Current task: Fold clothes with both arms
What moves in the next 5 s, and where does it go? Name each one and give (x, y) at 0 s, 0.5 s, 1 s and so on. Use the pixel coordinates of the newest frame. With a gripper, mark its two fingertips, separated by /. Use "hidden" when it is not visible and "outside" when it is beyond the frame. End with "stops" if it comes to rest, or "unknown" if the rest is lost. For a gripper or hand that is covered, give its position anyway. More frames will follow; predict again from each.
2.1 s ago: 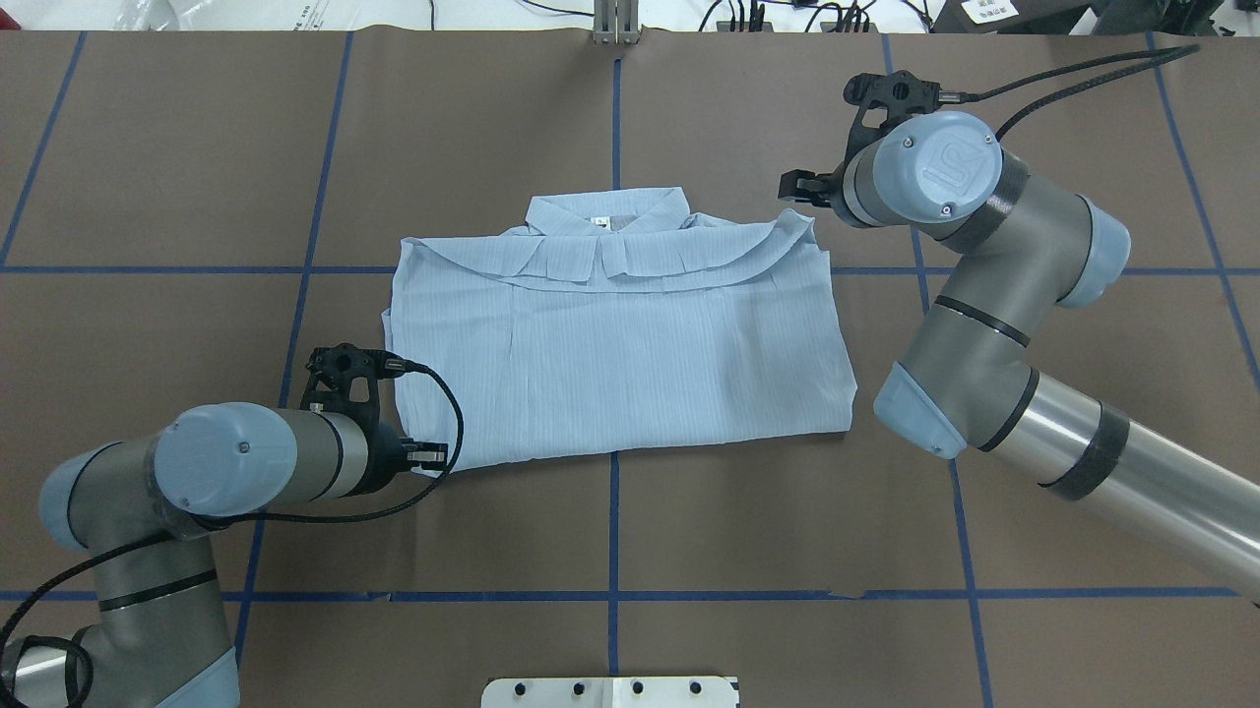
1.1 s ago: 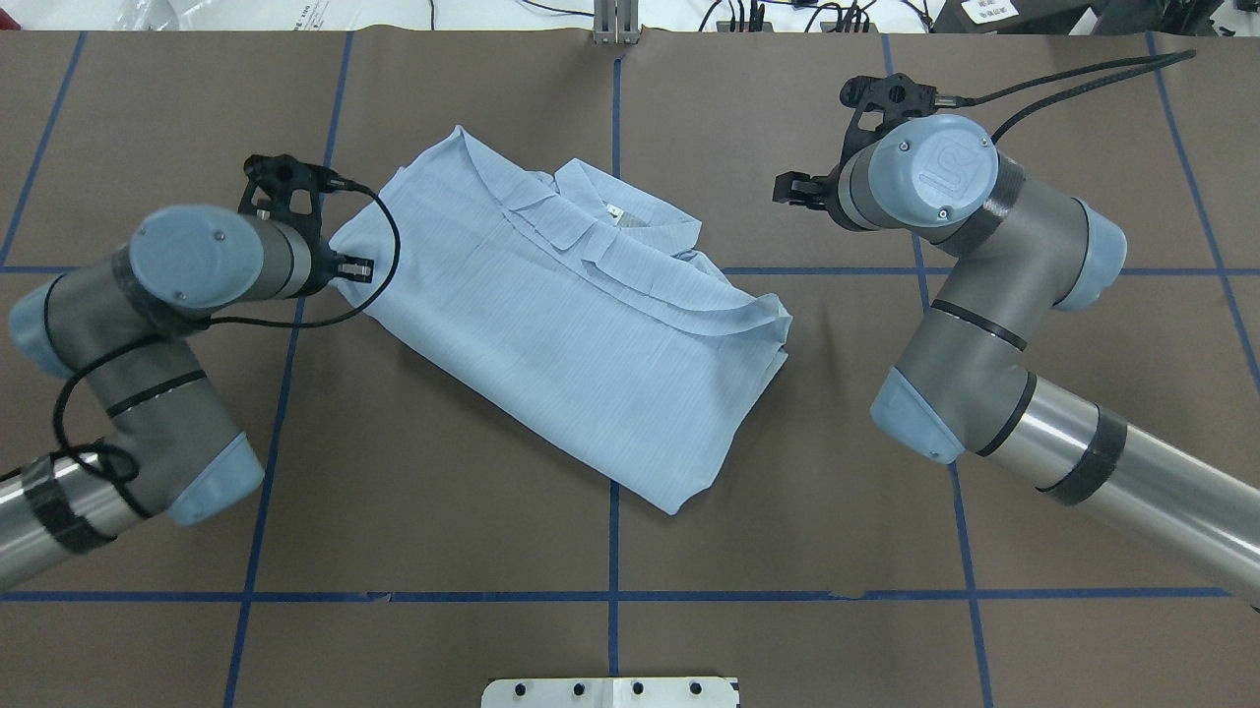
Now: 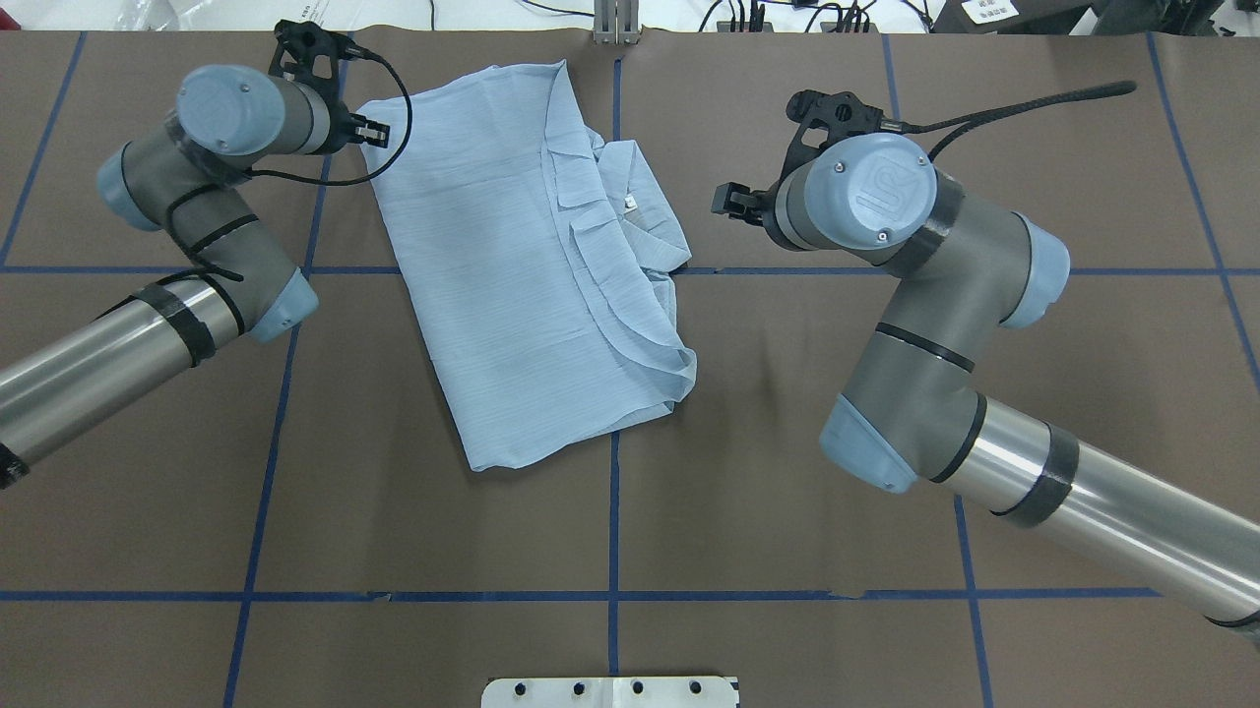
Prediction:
light blue shirt: (524, 265) (524, 265) (524, 265) (524, 265) (524, 266) (525, 267) (529, 269) (544, 277) (569, 289) (589, 299) (589, 299)
robot's left gripper: (349, 125)/(378, 132) (312, 134)/(374, 153) (308, 138)/(370, 156) (303, 144)/(365, 162) (302, 146)/(364, 164) (303, 145)/(364, 164) (306, 145)/(367, 163) (303, 147)/(365, 166) (304, 152)/(365, 170) stops
robot's right gripper: (732, 212)/(804, 231) (664, 198)/(724, 237) (649, 219)/(697, 258) (656, 238)/(697, 272) (656, 249)/(693, 281) (660, 258)/(684, 278) (668, 266)/(669, 267) (704, 286)/(705, 287) (728, 310)/(736, 316) (677, 273)/(736, 299) (618, 271)/(683, 293)

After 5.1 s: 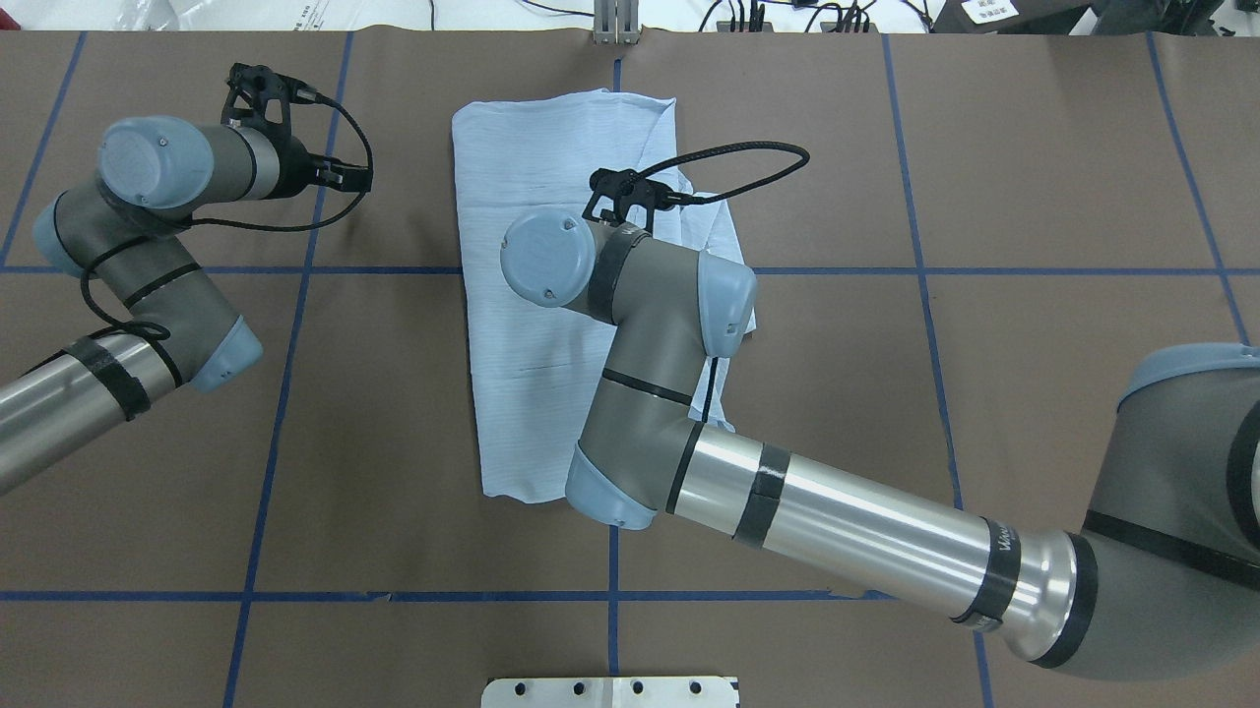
robot's left gripper: (306, 157)/(367, 175) (305, 164)/(366, 182) (306, 165)/(367, 184) (307, 164)/(368, 182) (307, 164)/(369, 182) (309, 165)/(369, 182) (311, 164)/(372, 181) (315, 166)/(376, 183) (316, 173)/(376, 189) (303, 183)/(363, 199) (295, 189)/(355, 203)
robot's right gripper: (616, 276)/(681, 294) (624, 309)/(689, 308) (628, 328)/(692, 319) (632, 338)/(695, 326) (646, 337)/(707, 318) (664, 327)/(726, 305) (757, 313)/(822, 286) (858, 305)/(930, 274) (735, 259)/(812, 243) (622, 248)/(692, 243) (652, 277)/(717, 257)

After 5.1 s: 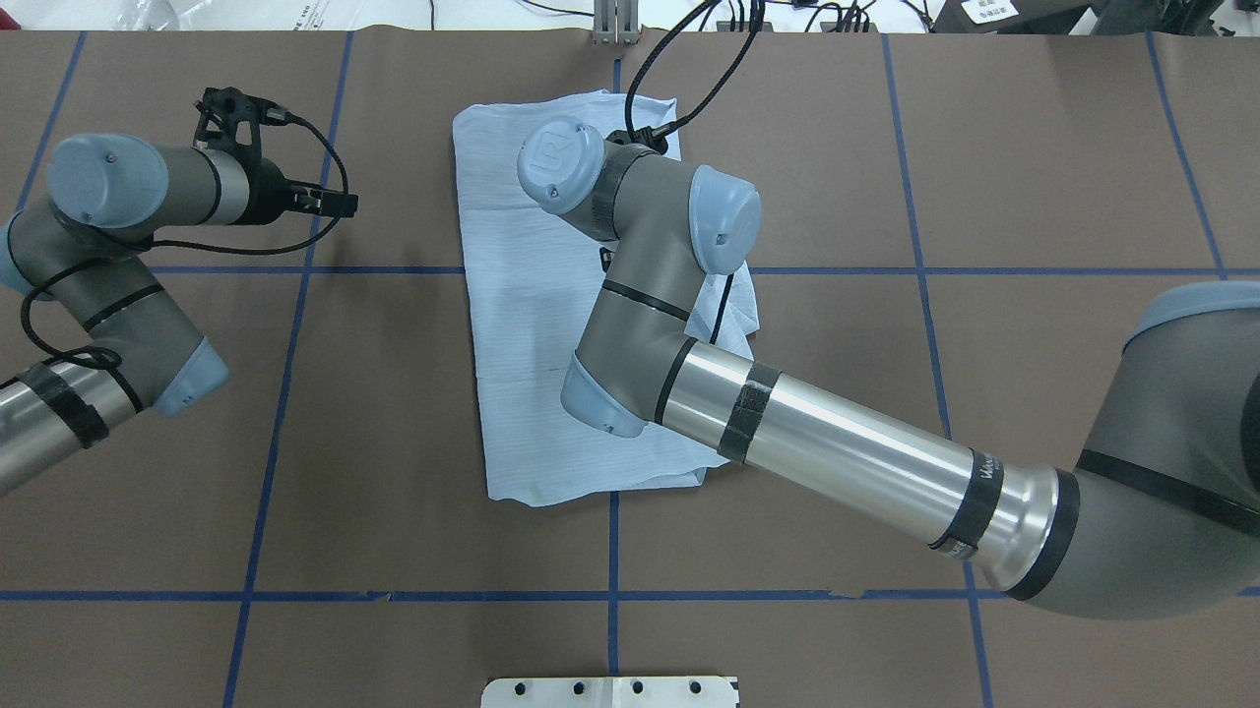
light blue shirt: (595, 301) (601, 301) (639, 299) (669, 297) stops
robot's left gripper: (295, 189)/(355, 203) (295, 188)/(355, 203) (298, 186)/(358, 201) (301, 183)/(361, 198) (336, 195)/(396, 203) (432, 297)/(500, 297) (491, 426)/(564, 420) (517, 468)/(585, 455) (553, 466)/(595, 455) (563, 471)/(605, 460) (568, 479)/(611, 468)
robot's right gripper: (657, 279)/(721, 258) (684, 292)/(746, 268) (761, 278)/(822, 250) (834, 233)/(906, 206) (837, 223)/(917, 209) (873, 251)/(951, 248) (920, 282)/(993, 284) stops

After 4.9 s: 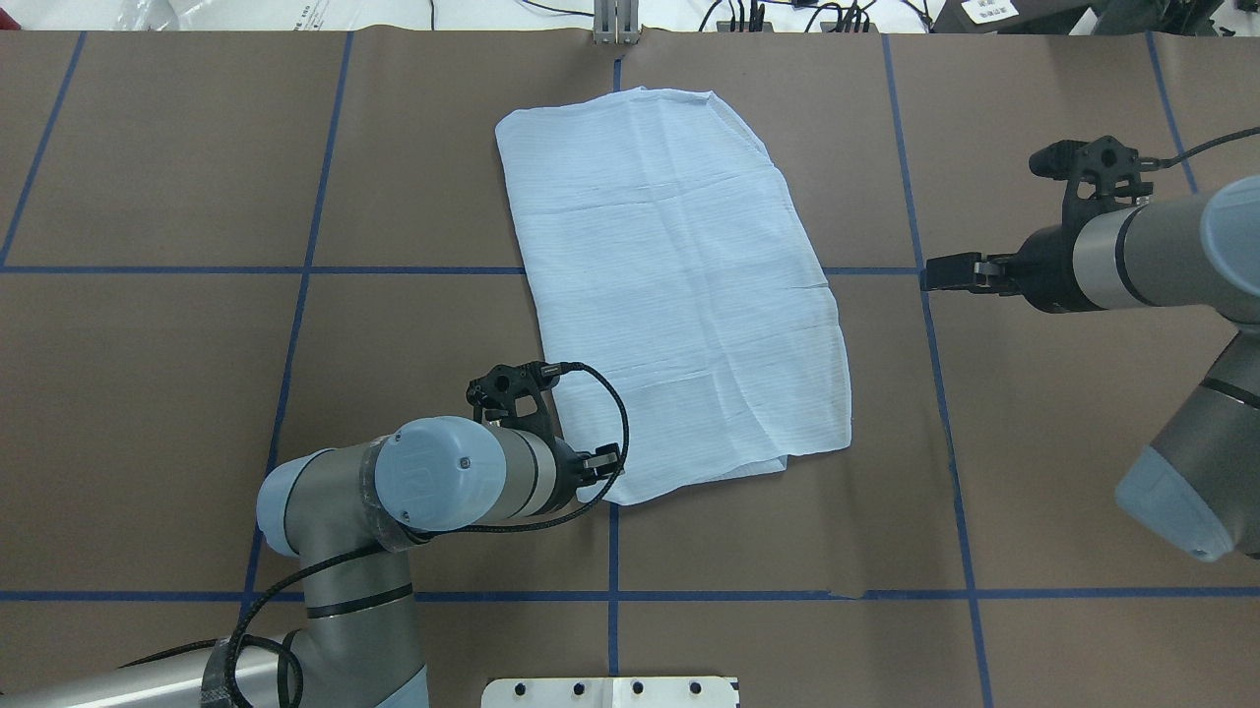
robot's left gripper: (568, 479)/(611, 468) (573, 484)/(615, 473) (577, 486)/(614, 477) (581, 488)/(611, 480) (580, 488)/(610, 481) (581, 488)/(606, 483) (593, 486)/(593, 486) (599, 481)/(600, 481) (598, 463)/(598, 463) stops
robot's right gripper: (922, 282)/(995, 287) (921, 282)/(994, 286) (921, 282)/(993, 286) (921, 282)/(993, 287) (921, 282)/(994, 287) (921, 283)/(993, 287) (916, 283)/(988, 297) (881, 313)/(945, 351) (816, 373)/(871, 421) (756, 420)/(805, 468) (759, 435)/(802, 476)

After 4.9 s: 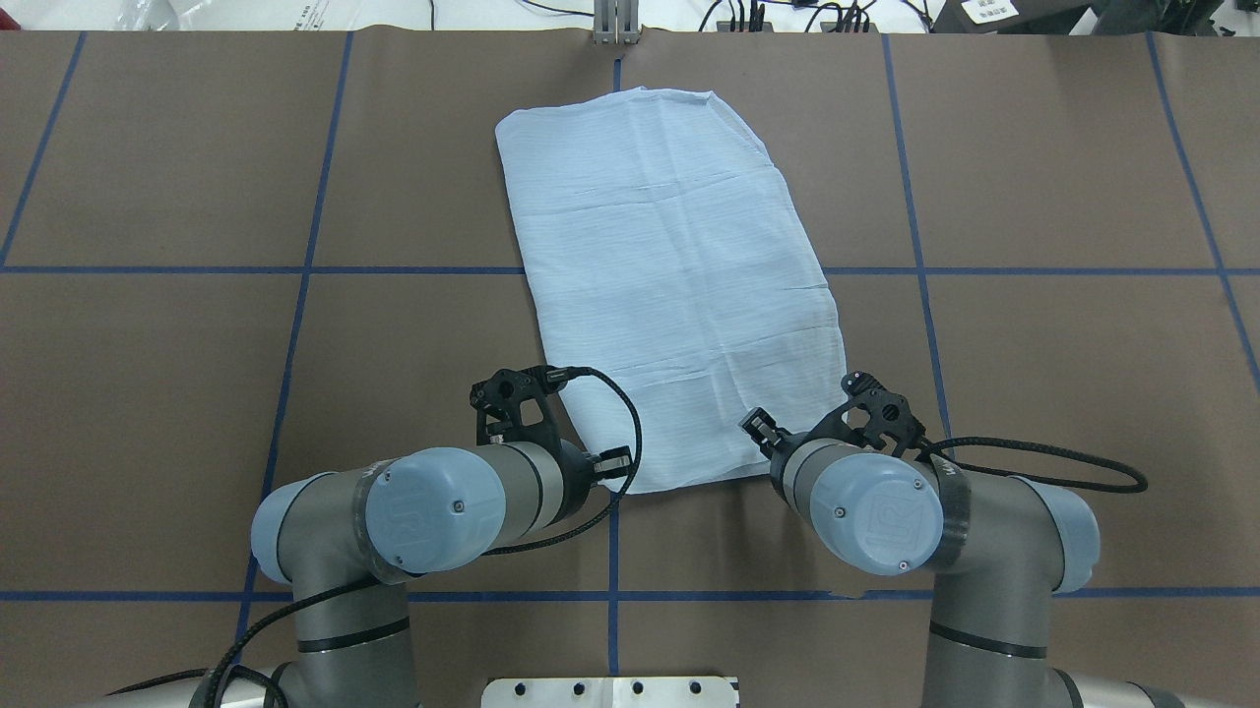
light blue shirt: (669, 297) (669, 297) (669, 295) (669, 293) (668, 294) (668, 309) (671, 350) (673, 390) (673, 385) (671, 368) (668, 356)
robot's left gripper: (605, 465)/(605, 464) (605, 462)/(606, 461) (601, 462)/(602, 462) (595, 463)/(596, 463) (594, 463)/(594, 463) (589, 475)/(590, 475) (569, 512)/(570, 512) (550, 511)/(551, 511) (547, 488)/(547, 488) (544, 444)/(545, 444) (554, 340)/(555, 340)
robot's right gripper: (758, 434)/(801, 475) (757, 439)/(798, 479) (750, 436)/(789, 475) (756, 441)/(769, 454) (764, 434)/(765, 434) (763, 451)/(763, 452) (777, 495)/(778, 496) (780, 484)/(781, 486) (777, 464)/(778, 464) (746, 399)/(747, 400) (733, 329)/(734, 330)

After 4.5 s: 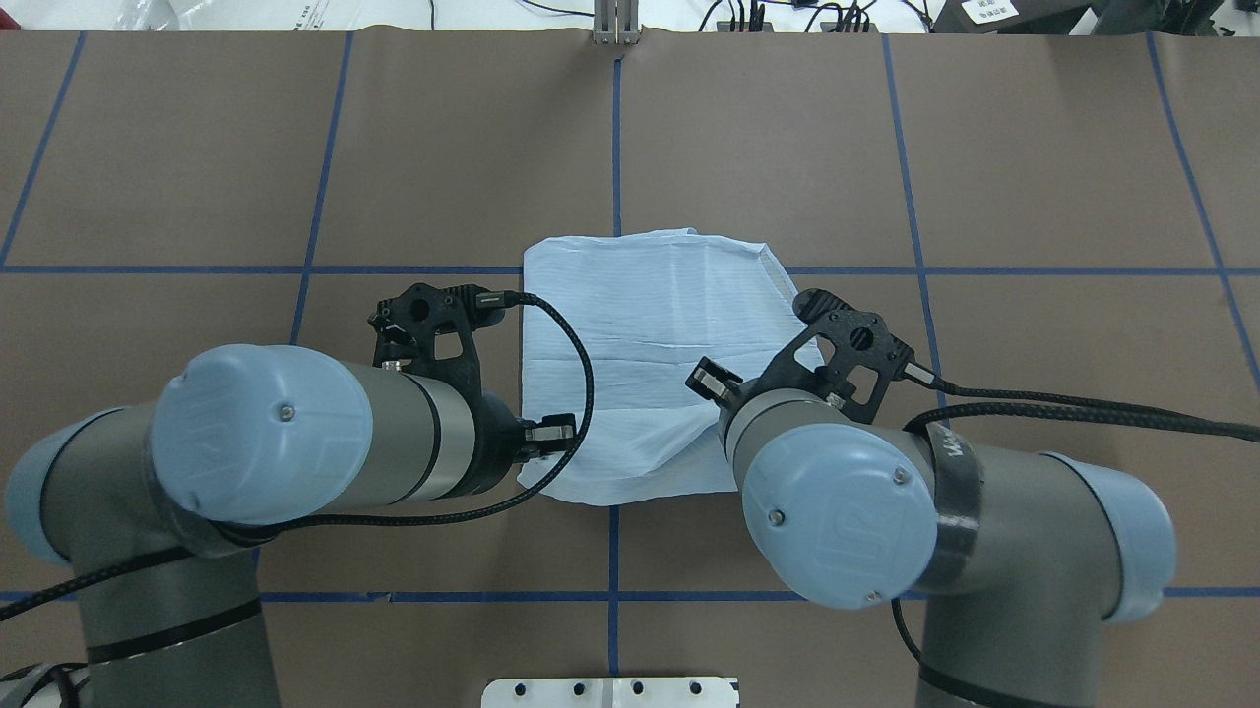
light blue shirt: (671, 368) (668, 355) (665, 343) (663, 334) (662, 325) stops
robot's left gripper: (544, 442)/(545, 442) (554, 335)/(555, 335) (565, 251)/(566, 250) (551, 223)/(552, 223) (544, 220)/(547, 220) (469, 205)/(524, 213) (347, 192)/(420, 223) (146, 174)/(222, 227) outside/(6, 221) outside outside
robot's right gripper: (745, 397)/(746, 397) (733, 326)/(734, 327) (706, 268)/(707, 268) (701, 233)/(702, 233) (695, 219)/(702, 223) (693, 179)/(748, 207) (808, 129)/(888, 147) (1137, 121)/(1229, 108) outside outside outside

